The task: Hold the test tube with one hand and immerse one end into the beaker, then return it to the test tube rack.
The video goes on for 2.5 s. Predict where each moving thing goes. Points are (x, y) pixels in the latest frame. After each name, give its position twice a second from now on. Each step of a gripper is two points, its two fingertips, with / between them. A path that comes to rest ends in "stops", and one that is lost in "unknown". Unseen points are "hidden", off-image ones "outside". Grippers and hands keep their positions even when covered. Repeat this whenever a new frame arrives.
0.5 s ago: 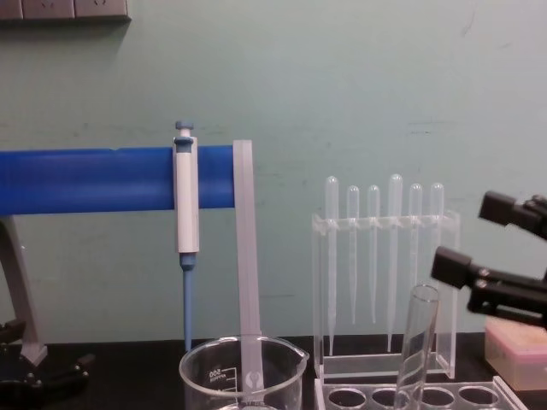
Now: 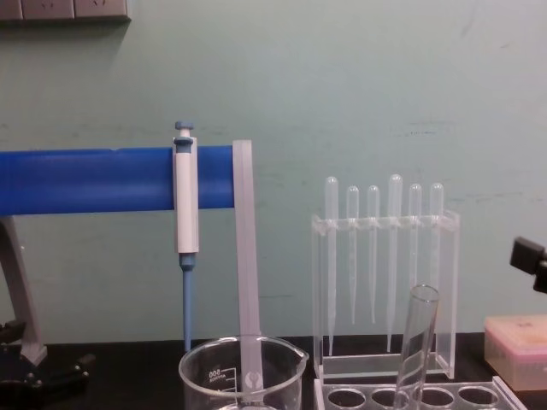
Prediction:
robot's right gripper: (517, 250)/outside (509, 305)/outside (496, 318)/outside stops

